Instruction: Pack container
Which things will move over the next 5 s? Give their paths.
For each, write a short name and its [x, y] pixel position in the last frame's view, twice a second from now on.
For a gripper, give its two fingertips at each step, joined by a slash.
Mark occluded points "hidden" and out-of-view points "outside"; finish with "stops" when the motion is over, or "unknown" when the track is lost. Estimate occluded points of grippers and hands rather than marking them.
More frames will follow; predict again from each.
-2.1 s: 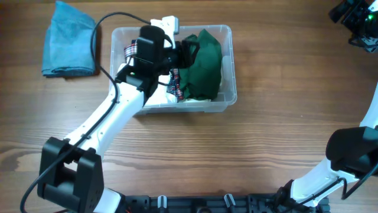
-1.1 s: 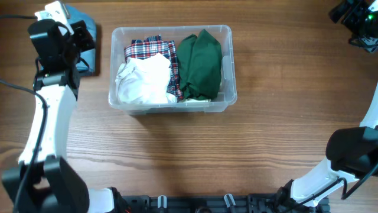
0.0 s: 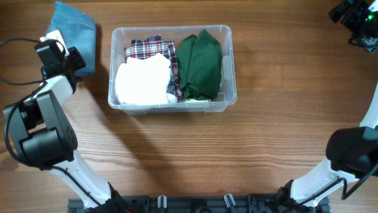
folded blue jeans: [70, 41] [68, 49] [68, 56] [69, 55] [68, 57] [66, 60] [62, 68] [61, 83] [65, 93] [67, 95] [67, 91]
robot's left gripper: [70, 52]/[71, 52] [68, 74]/[69, 73] [74, 93]/[75, 92] [59, 50]/[76, 41] [45, 36]/[74, 29] [54, 44]/[81, 41] [47, 66]/[68, 51] [47, 81]/[67, 64] [48, 88]/[68, 69] [84, 88]/[106, 73] [84, 91]/[105, 75]

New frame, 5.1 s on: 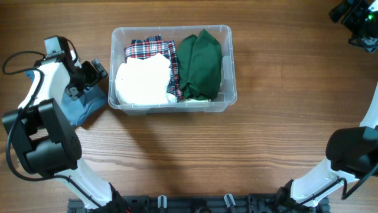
folded blue jeans: [67, 90] [51, 99] [48, 100] [46, 100] [60, 86] [70, 64] [107, 45] [153, 32] [153, 30] [163, 31] [181, 39]
robot's left gripper: [83, 90]/[104, 74] [63, 110]/[90, 99] [57, 108]/[81, 100] [62, 107]/[63, 106] [69, 89]/[71, 88] [72, 64]/[73, 64] [66, 44]/[68, 43] [147, 38]/[149, 38] [146, 46]/[148, 46] [166, 47]/[168, 47] [184, 51]/[186, 52]

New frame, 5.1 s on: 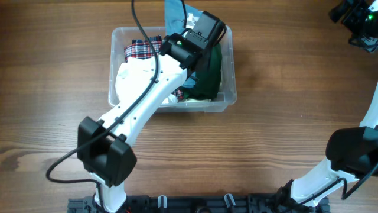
folded blue jeans: [184, 40] [192, 44] [182, 35] [193, 44] [194, 44] [196, 49] [202, 57] [208, 62] [210, 64] stops
clear plastic bin: [172, 69] [172, 69] [172, 66] [171, 66] [171, 66] [171, 66] [174, 66] [181, 72] stops
white garment: [144, 80] [144, 80] [144, 80] [144, 80] [144, 80] [144, 80] [147, 81] [154, 88] stops
plaid shirt: [154, 66] [154, 66] [152, 65] [152, 65] [152, 65] [152, 65] [155, 66] [161, 73] stops
robot's left gripper: [189, 52]/[191, 52] [195, 46]/[213, 48] [173, 23]/[190, 25] [201, 31]/[217, 35] [162, 17]/[177, 20] [166, 46]/[178, 49] [175, 56]/[188, 61] [186, 70]/[193, 72] [190, 80]/[192, 80] [179, 84]/[196, 87] [177, 67]/[195, 71]

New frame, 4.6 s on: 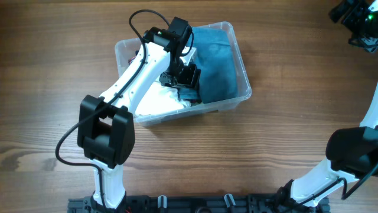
folded blue jeans: [209, 65] [208, 65] [208, 65] [208, 66] [207, 67] [207, 66] [207, 65] [206, 62] [203, 59] stops
clear plastic bin: [183, 73] [183, 73] [183, 73] [183, 73] [183, 73] [183, 73] [183, 73] [182, 70] [178, 63] stops
white garment: [157, 91] [156, 90] [155, 90] [155, 90] [155, 90] [155, 90] [155, 90] [153, 85] [149, 73] stops
plaid shirt: [162, 75] [162, 75] [162, 75] [162, 75] [162, 75] [162, 75] [162, 75] [162, 70] [159, 60] stops
robot's left gripper: [179, 84]/[197, 87] [176, 59]/[194, 63] [209, 25]/[211, 26] [201, 41]/[203, 42] [195, 42]/[200, 43] [174, 82]/[185, 86] [183, 124]/[194, 131] [170, 121]/[180, 125] [158, 111]/[169, 114] [127, 88]/[162, 92] [113, 93]/[149, 95]

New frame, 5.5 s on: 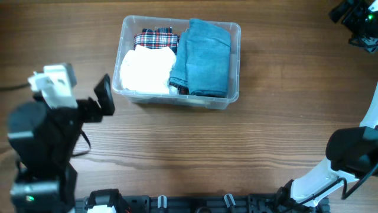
robot's left gripper: [60, 78]/[101, 76] [83, 100]/[119, 103] [99, 107]/[132, 113] [102, 112]/[134, 116] stops
robot's right gripper: [332, 12]/[357, 33] [332, 12]/[357, 33] [332, 12]/[357, 33] [332, 12]/[357, 33] [332, 12]/[357, 33] [339, 1]/[364, 21] outside outside [292, 77]/[330, 78] [277, 100]/[313, 97] [266, 108]/[299, 105]

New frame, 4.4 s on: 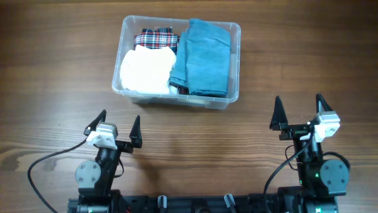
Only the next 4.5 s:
robot's right gripper: [279, 97]/[316, 94] [269, 106]/[303, 104] [267, 109]/[300, 107] stops

